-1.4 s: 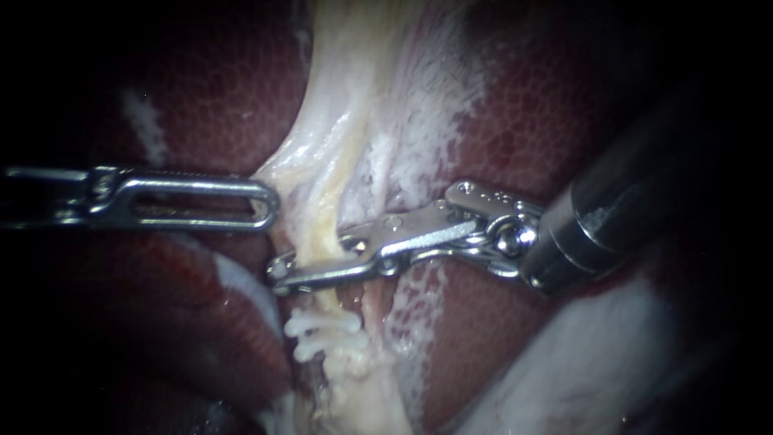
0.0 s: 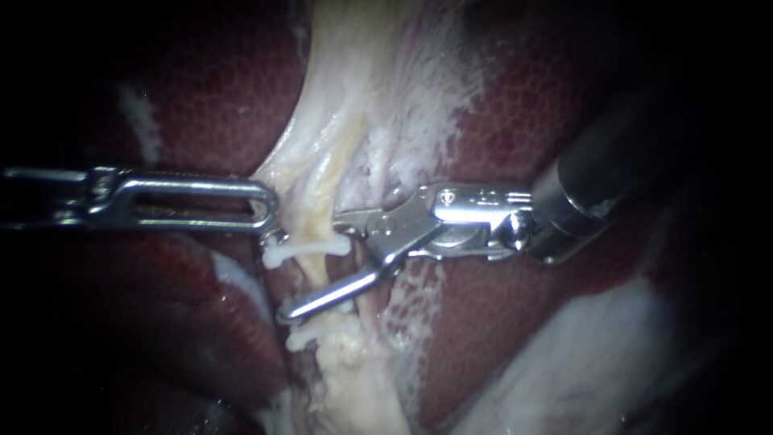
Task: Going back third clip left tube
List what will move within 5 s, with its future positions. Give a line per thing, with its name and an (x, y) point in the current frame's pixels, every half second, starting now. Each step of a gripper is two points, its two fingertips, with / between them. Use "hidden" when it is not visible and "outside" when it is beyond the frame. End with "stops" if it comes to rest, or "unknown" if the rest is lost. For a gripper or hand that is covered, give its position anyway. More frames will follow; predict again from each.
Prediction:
white surgical clip: (307, 250) (297, 249) (294, 247) (306, 244) (319, 254) (319, 249) (322, 252) (323, 256) (323, 257) (335, 257) (354, 256)
pale yellow duct: (314, 232) (307, 230) (305, 229) (313, 228) (324, 232) (323, 230) (325, 232) (327, 235) (327, 236) (340, 237) (360, 237)
left gripper: (279, 207)/(275, 211) (279, 207)/(275, 211) (279, 207)/(275, 211) (279, 207)/(275, 211) (277, 193)/(273, 198) (276, 197)/(272, 202) (275, 200)/(272, 204) (275, 201)/(272, 206) (276, 202)/(272, 207) (287, 203)/(284, 208) (318, 206)/(314, 211)
right gripper: (265, 239)/(281, 315) (255, 240)/(275, 317) (253, 239)/(273, 316) (265, 237)/(280, 313) (266, 239)/(279, 311) (291, 225)/(304, 293) (341, 221)/(357, 289) (418, 209)/(436, 283) (460, 197)/(477, 278) (466, 196)/(484, 278) (467, 198)/(485, 279)

